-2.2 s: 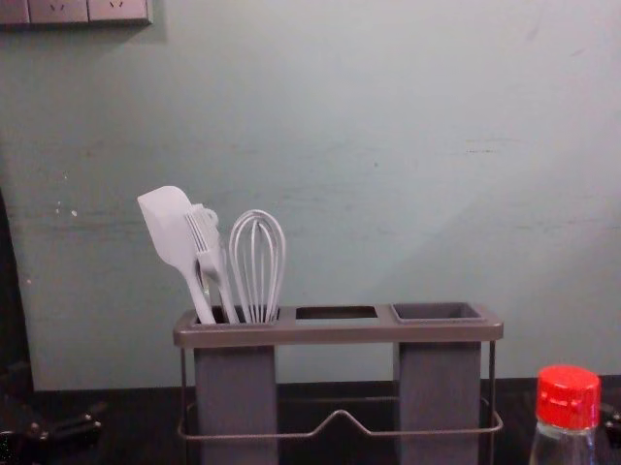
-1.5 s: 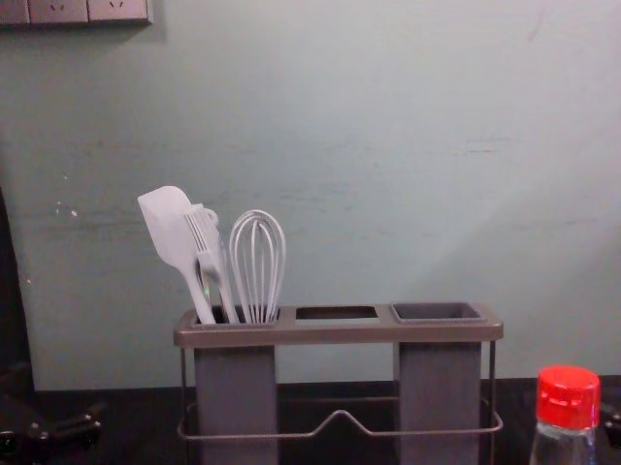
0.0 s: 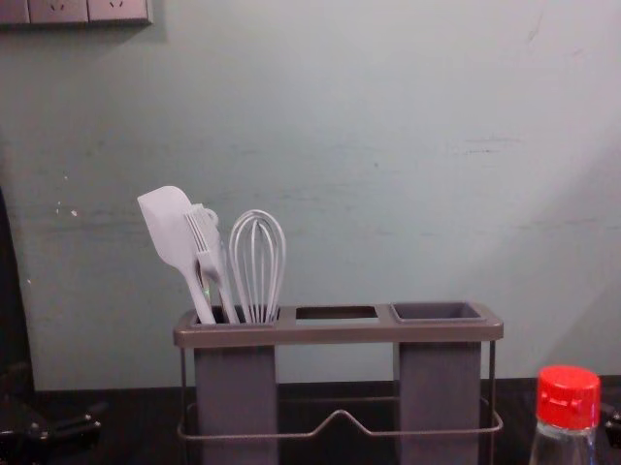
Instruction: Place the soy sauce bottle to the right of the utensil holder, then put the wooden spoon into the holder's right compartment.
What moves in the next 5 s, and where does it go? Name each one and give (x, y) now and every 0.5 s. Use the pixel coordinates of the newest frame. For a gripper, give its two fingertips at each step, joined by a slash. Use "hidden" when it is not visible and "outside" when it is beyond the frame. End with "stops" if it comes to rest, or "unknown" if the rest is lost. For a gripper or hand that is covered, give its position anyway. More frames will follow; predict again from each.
soy sauce bottle with red cap: (566, 426) (566, 426) (566, 426) (566, 426) (566, 426) (566, 426) (566, 426) (566, 425) (578, 421) (612, 416) (612, 408)
robot's right gripper: (602, 415)/outside outside outside (591, 334)/outside (510, 413)/(573, 358) (504, 438)/(569, 382) (510, 430)/(574, 377) (519, 410)/(557, 380) (541, 384)/(566, 364) (619, 345)/outside (617, 333)/outside

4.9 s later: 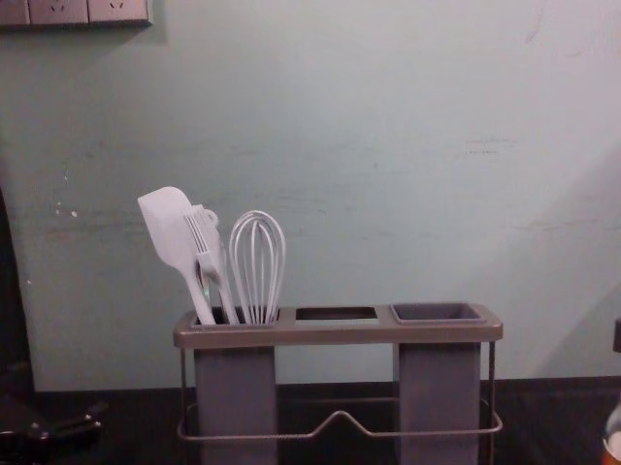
soy sauce bottle with red cap: (616, 412) (596, 391) (555, 384) (547, 386) (538, 389) (532, 391) stops
robot's right gripper: outside (578, 307)/(603, 297) (539, 297)/(564, 292) (526, 306)/(550, 302) (522, 289)/(573, 280) (530, 241)/(595, 230) (479, 255)/(543, 231) (432, 352)/(497, 309) (410, 453)/(475, 400) (410, 444)/(476, 393) (410, 447)/(475, 395)

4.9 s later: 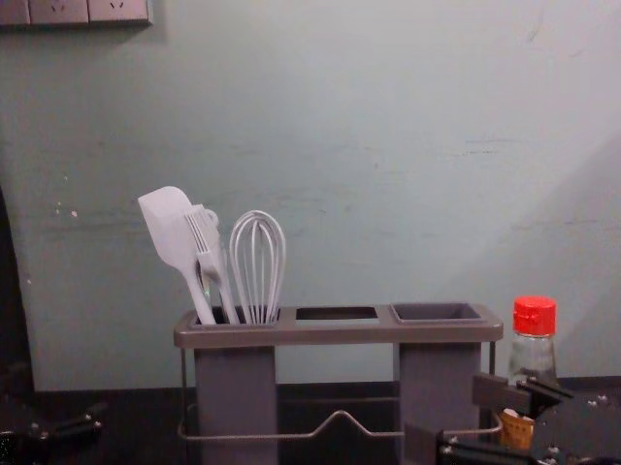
robot's right gripper: (411, 441)/(476, 390) outside outside outside outside outside outside outside outside outside outside/(463, 424)

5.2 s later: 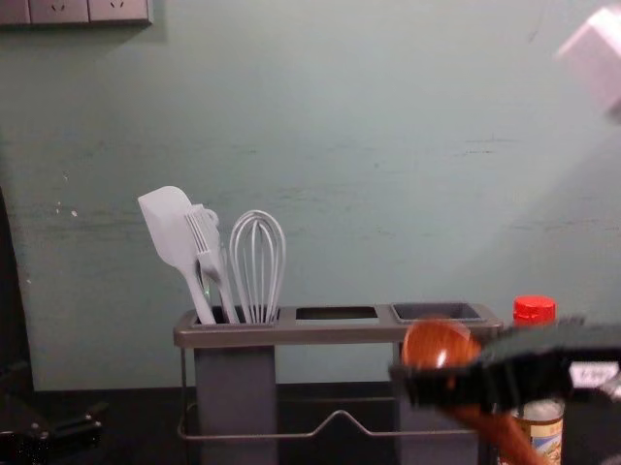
wooden spoon: (480, 412) (544, 268) (587, 170) (587, 168) (568, 156) (514, 137) (460, 138) (430, 167) (417, 207) (414, 254) (413, 289)
robot's right gripper: (400, 375)/(467, 341) (458, 159)/(542, 132) (526, 50)/outside (527, 50)/outside (503, 42)/(596, 20) (453, 35)/(522, 17) (400, 47)/(461, 34) (367, 72)/(425, 58) (357, 120)/(414, 102) (358, 190)/(414, 166) (367, 221)/(422, 196)

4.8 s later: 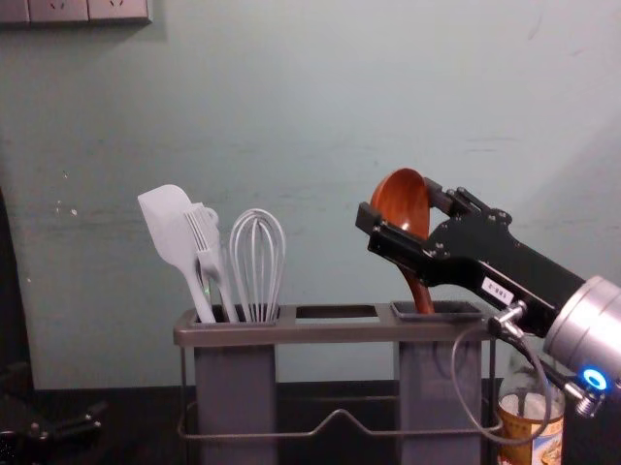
wooden spoon: (415, 279) (409, 305) stops
robot's right gripper: (363, 215)/(418, 190) (369, 216)/(433, 190) (383, 156)/(455, 136) (522, 82)/(616, 71) (594, 173)/outside (583, 342)/outside (576, 387)/outside (588, 383)/outside stops

